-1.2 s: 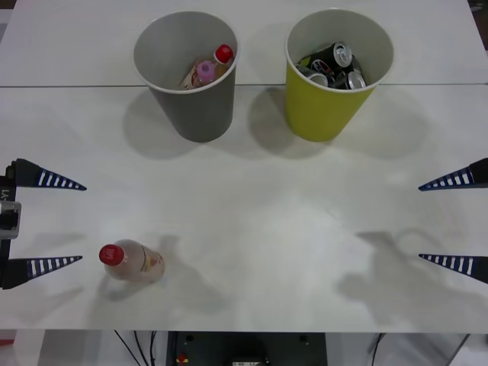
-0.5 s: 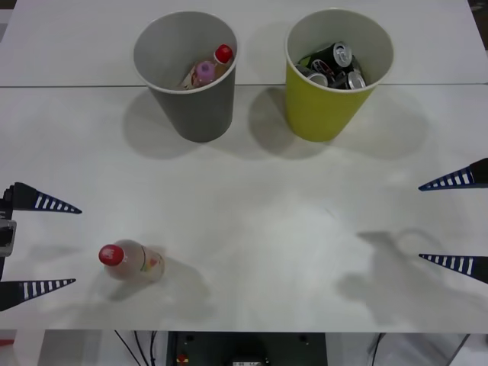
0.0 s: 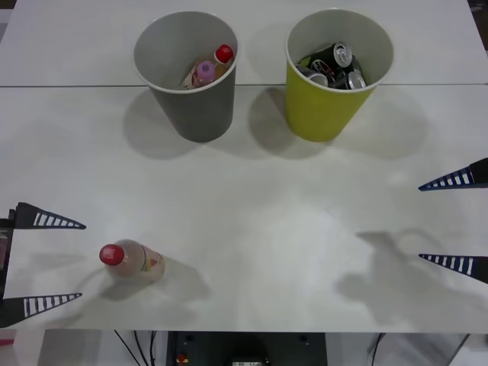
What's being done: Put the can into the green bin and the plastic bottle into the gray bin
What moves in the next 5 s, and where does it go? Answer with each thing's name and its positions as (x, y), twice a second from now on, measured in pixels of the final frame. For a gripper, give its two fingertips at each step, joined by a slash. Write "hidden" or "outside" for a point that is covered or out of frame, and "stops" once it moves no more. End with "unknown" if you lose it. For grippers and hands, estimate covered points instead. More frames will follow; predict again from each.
plastic bottle with red cap: (133, 262) (133, 262) (133, 262) (133, 262) (133, 260) (134, 255) (120, 237) (88, 195) (51, 142) (49, 96) (65, 52)
robot's left gripper: (78, 294)/(82, 232) (98, 299)/(98, 239) (121, 293)/(115, 237) (145, 289)/(137, 235) (156, 280)/(148, 236) (153, 260)/(150, 249) (142, 243)/(141, 233) (107, 209)/(106, 201) (71, 154)/(69, 149) (52, 86)/(45, 81) (84, 54)/(76, 46)

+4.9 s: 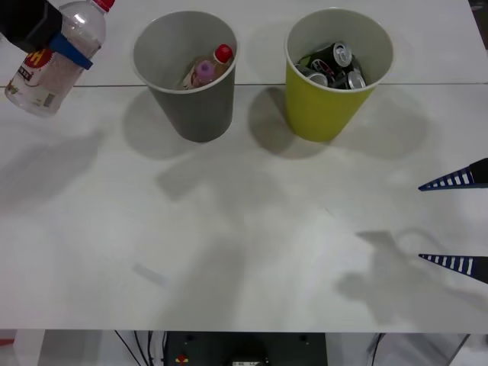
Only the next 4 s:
plastic bottle with red cap: (57, 57) (116, 19) (177, 9) (193, 24) (185, 59) (180, 57) stops
robot's left gripper: (78, 62)/(70, 55) (133, 16)/(125, 9) (199, 2)/outside (219, 8)/outside (191, 23)/outside (97, 62)/(72, 31) (55, 147)/(42, 98) (53, 209)/(51, 154) (65, 239)/(64, 181)

